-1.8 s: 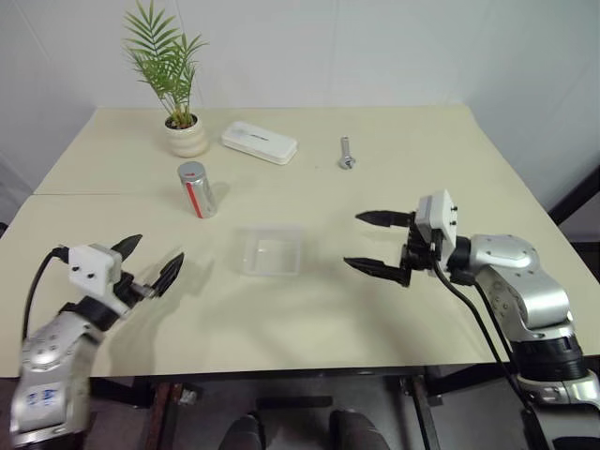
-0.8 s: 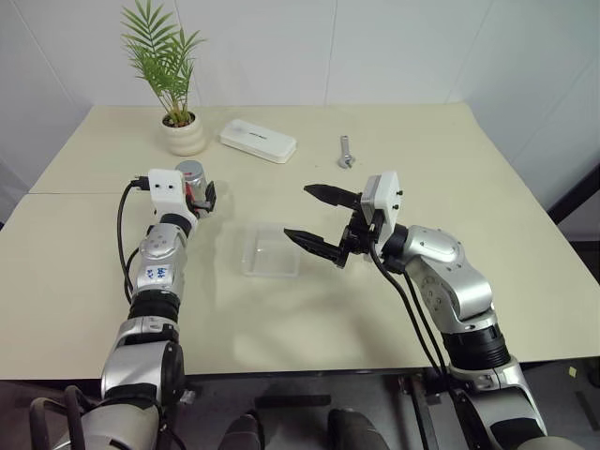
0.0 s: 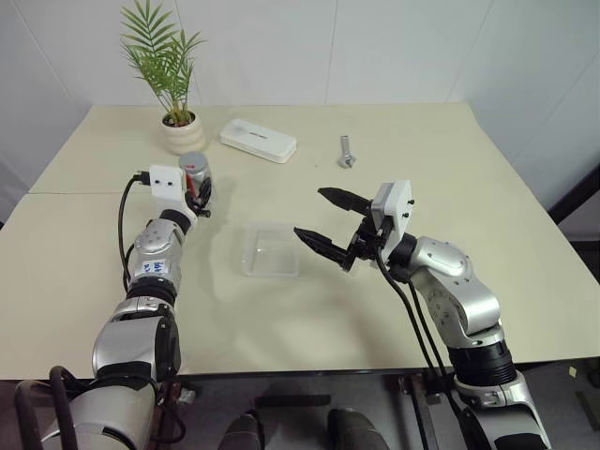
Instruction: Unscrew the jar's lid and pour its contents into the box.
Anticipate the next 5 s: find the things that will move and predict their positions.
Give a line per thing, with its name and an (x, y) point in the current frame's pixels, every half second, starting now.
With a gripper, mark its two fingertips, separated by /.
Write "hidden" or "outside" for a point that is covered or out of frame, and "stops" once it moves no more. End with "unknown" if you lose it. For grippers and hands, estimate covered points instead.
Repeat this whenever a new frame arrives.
silver jar with red stripe: (199, 183) (222, 209) (258, 233) (259, 232) (267, 235) (266, 238) (262, 237) (261, 238) (258, 238) stops
gray lid with red arrow: (193, 162) (215, 183) (251, 204) (253, 204) (262, 208) (262, 212) (257, 211) (256, 212) (253, 213) stops
left gripper: (182, 172)/(209, 176) (217, 193)/(234, 211) (250, 216)/(267, 233) (252, 215)/(269, 233) (262, 218)/(277, 241) (263, 222)/(278, 247) (259, 222)/(274, 245) (258, 222)/(273, 244) (254, 223)/(269, 245) stops
right gripper: (318, 190)/(293, 228) (291, 156)/(264, 190) (256, 173)/(228, 208) (253, 183)/(232, 211) (252, 189)/(247, 222) (253, 175)/(254, 220) (235, 175)/(229, 225) (231, 182)/(224, 230) (262, 175)/(256, 221) (264, 171)/(259, 218) (243, 176)/(237, 226)

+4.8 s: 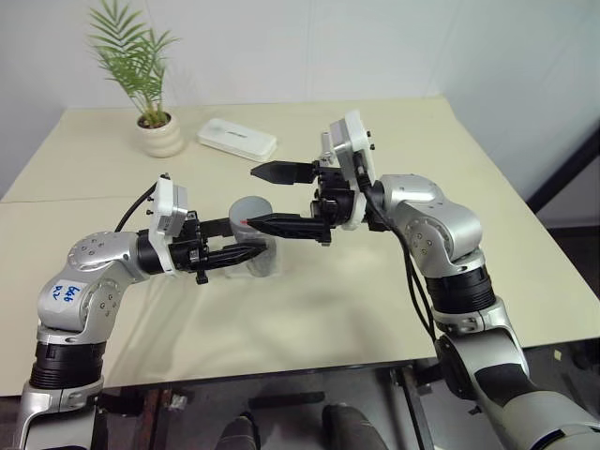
right gripper: (249, 172)/(246, 221) (232, 184)/(225, 233) (240, 178)/(231, 225) (279, 168)/(272, 211) (270, 167)/(264, 211) (232, 177)/(223, 224) (233, 182)/(224, 228) (236, 189)/(227, 234) (242, 189)/(235, 234) (254, 192)/(247, 234) (254, 193)/(249, 236)

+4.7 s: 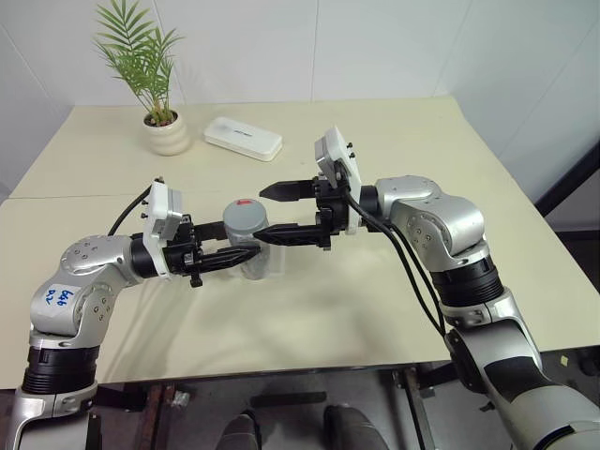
silver jar with red stripe: (249, 242) (249, 243) (249, 244) (249, 244) (249, 244) (249, 245) (249, 246) (249, 247) (245, 246) (234, 242) (223, 239)
gray lid with red arrow: (245, 216) (245, 217) (245, 217) (245, 217) (244, 218) (244, 218) (244, 219) (244, 221) (263, 223) (311, 227) (359, 231)
left gripper: (247, 227)/(262, 248) (247, 228)/(262, 250) (247, 229)/(262, 251) (247, 229)/(261, 251) (247, 229)/(261, 252) (247, 230)/(261, 252) (247, 231)/(261, 253) (247, 232)/(261, 254) (243, 231)/(256, 253) (232, 228)/(246, 249) (220, 224)/(236, 245)
right gripper: (259, 193)/(252, 234) (251, 192)/(248, 238) (235, 192)/(231, 238) (228, 190)/(218, 236) (234, 190)/(227, 235) (239, 189)/(235, 233) (236, 188)/(232, 232) (236, 186)/(231, 230) (255, 196)/(249, 236) (307, 207)/(297, 237) (360, 219)/(345, 237)

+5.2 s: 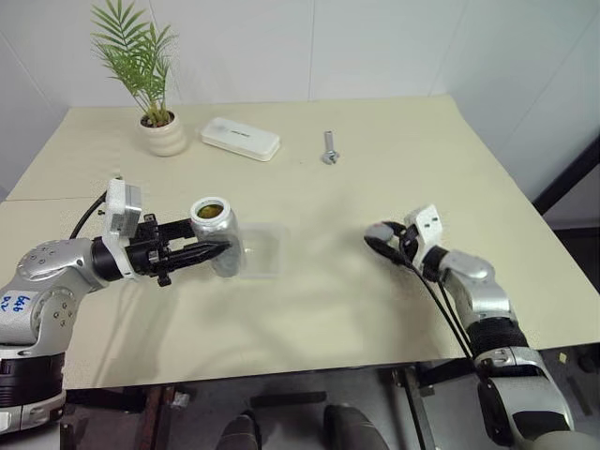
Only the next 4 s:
silver jar with red stripe: (218, 237) (223, 215) (230, 199) (236, 183) (241, 188) (161, 156) (97, 209) (90, 229) (96, 229)
left gripper: (216, 223)/(232, 244) (220, 205)/(236, 218) (227, 192)/(243, 199) (234, 180)/(250, 180) (239, 188)/(256, 189) (150, 148)/(175, 157) (82, 201)/(112, 205) (68, 237)/(112, 232) (83, 280)/(127, 297)
right gripper: (381, 223)/(364, 237) (377, 222)/(358, 242) (365, 216)/(344, 244) (352, 211)/(331, 246) (350, 210)/(328, 244) (348, 214)/(328, 249) (339, 210)/(323, 250) (332, 209)/(317, 249) (351, 215)/(340, 260)

